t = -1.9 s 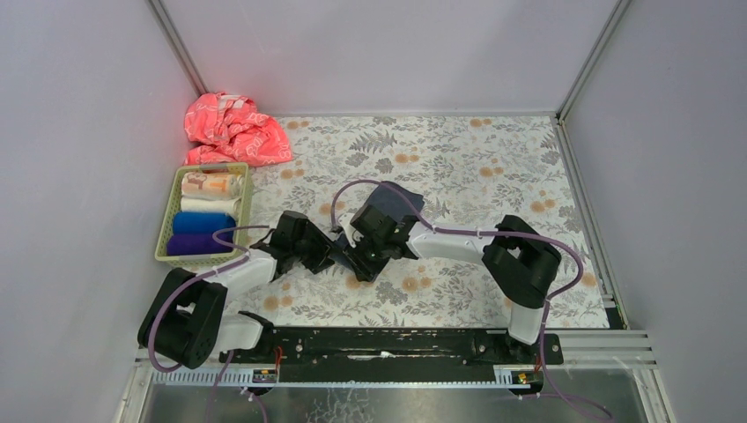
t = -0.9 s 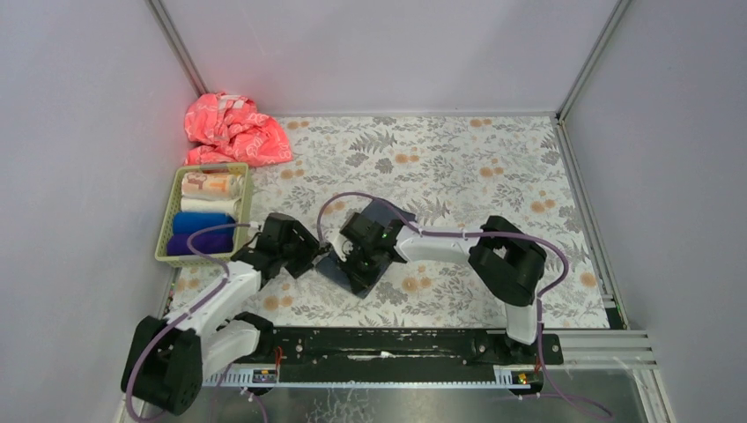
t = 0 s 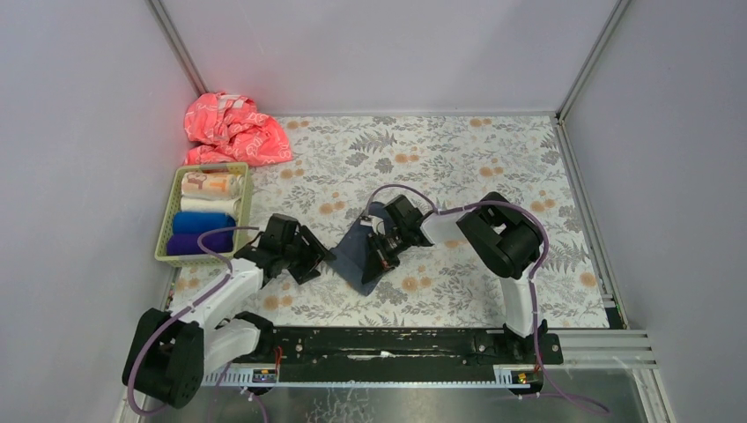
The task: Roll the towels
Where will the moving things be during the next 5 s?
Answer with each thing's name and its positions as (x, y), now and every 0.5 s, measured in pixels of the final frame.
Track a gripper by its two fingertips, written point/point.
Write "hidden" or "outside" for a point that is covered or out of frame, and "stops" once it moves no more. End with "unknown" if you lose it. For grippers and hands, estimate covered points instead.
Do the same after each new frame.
robot's right gripper: (364, 282)/(364, 282) (368, 275)/(374, 273) (353, 283)/(362, 268) (361, 285)/(367, 271) (353, 286)/(353, 286) (362, 278)/(362, 278) (366, 273)/(373, 271) (357, 282)/(366, 265) (364, 284)/(371, 266) (362, 266)/(363, 264) (354, 275)/(355, 275)

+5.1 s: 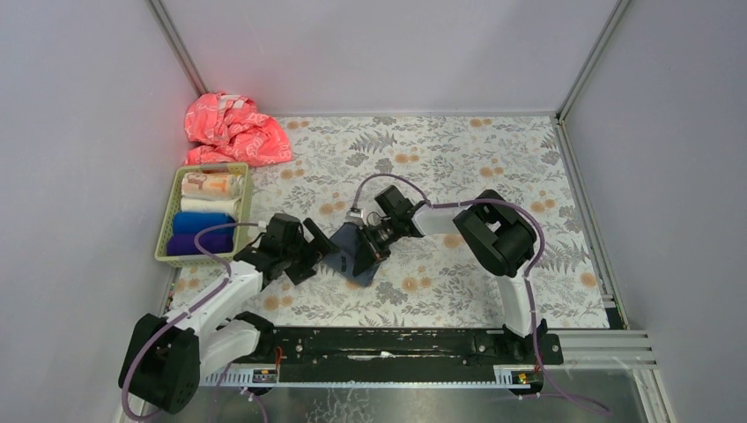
robot's left gripper: (316, 271)/(339, 248) (327, 266)/(349, 244) (334, 260)/(340, 254) (333, 260)/(339, 254) (333, 260)/(341, 252) (317, 260)/(336, 242) (319, 264)/(337, 246) (329, 261)/(341, 249) (328, 260)/(340, 248) (321, 263)/(338, 243) (316, 271)/(331, 248)
robot's right gripper: (355, 274)/(356, 274) (359, 270)/(360, 271) (361, 268)/(364, 268) (356, 269)/(365, 256) (356, 279)/(362, 262) (357, 268)/(360, 263) (356, 274)/(359, 273) (363, 265)/(372, 262) (356, 282)/(365, 263) (359, 273)/(364, 261) (349, 276)/(353, 269)

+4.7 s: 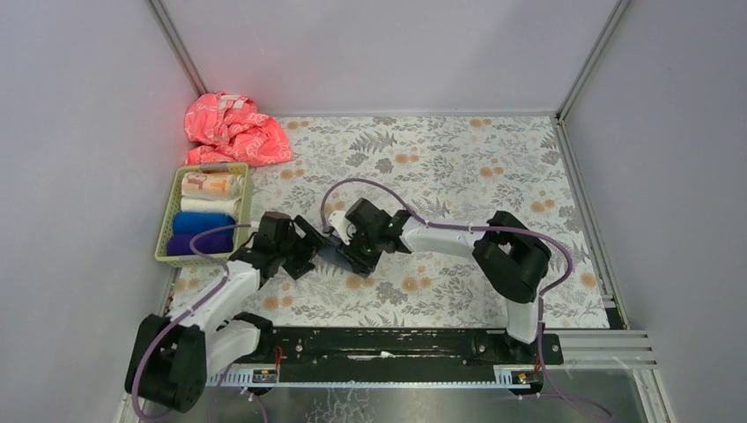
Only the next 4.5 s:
dark grey-blue towel: (345, 255) (343, 262) (341, 266) (326, 249) (249, 199) (224, 200) (210, 209) (211, 208) (211, 207) hidden
robot's left gripper: (315, 264)/(333, 243) (324, 276)/(336, 254) (338, 272)/(345, 257) (328, 247)/(332, 237) (243, 190)/(245, 180) (204, 203)/(206, 192) (199, 217)/(203, 198) (197, 228)/(205, 195) (197, 200)/(215, 168) (237, 195)/(269, 178)
robot's right gripper: (355, 271)/(360, 261) (346, 278)/(351, 273) (347, 275)/(352, 273) (359, 259)/(369, 254) (389, 251)/(405, 240) (393, 249)/(410, 237) (392, 254)/(409, 242) (394, 256)/(410, 244) (412, 228)/(436, 216) (480, 205)/(519, 201)

